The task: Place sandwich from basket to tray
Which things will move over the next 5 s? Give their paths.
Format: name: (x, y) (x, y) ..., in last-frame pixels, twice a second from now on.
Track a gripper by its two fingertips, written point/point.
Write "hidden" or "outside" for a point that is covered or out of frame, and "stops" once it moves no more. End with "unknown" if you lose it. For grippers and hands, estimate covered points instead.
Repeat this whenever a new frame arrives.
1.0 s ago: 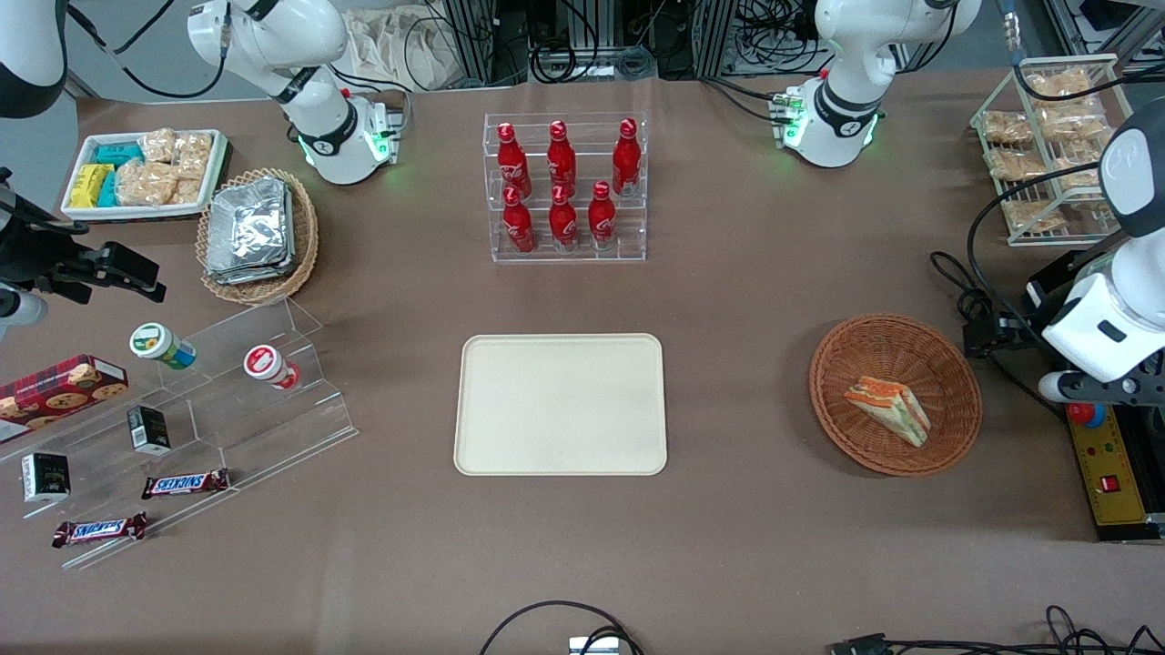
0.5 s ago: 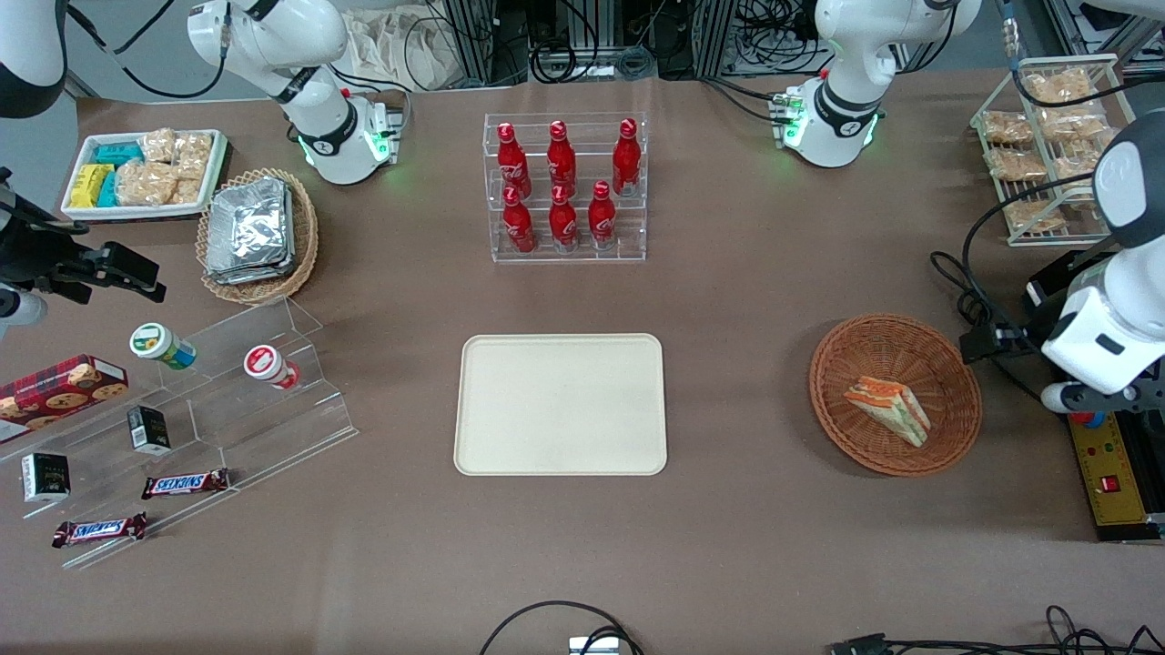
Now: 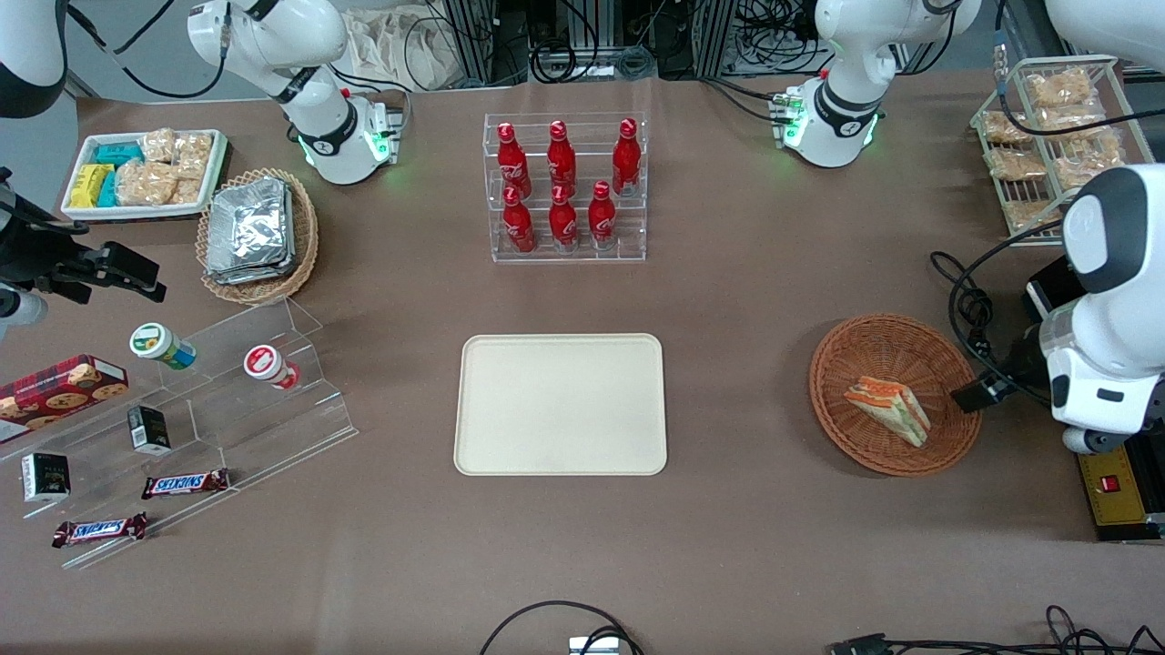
wrapped triangular sandwich: (888, 409) (888, 409) (888, 409) (888, 409) (889, 409) (899, 411) (852, 418) (700, 420) (639, 415) (630, 413) (630, 413)
gripper: (958, 400)/(1009, 364) (925, 425)/(953, 378) (895, 432)/(918, 384) (883, 427)/(904, 383) (885, 422)/(901, 388) (905, 415)/(912, 403) (866, 409)/(874, 404) (682, 399)/(691, 398) (625, 397)/(634, 396) (616, 398)/(655, 394) (698, 362)/(755, 358)

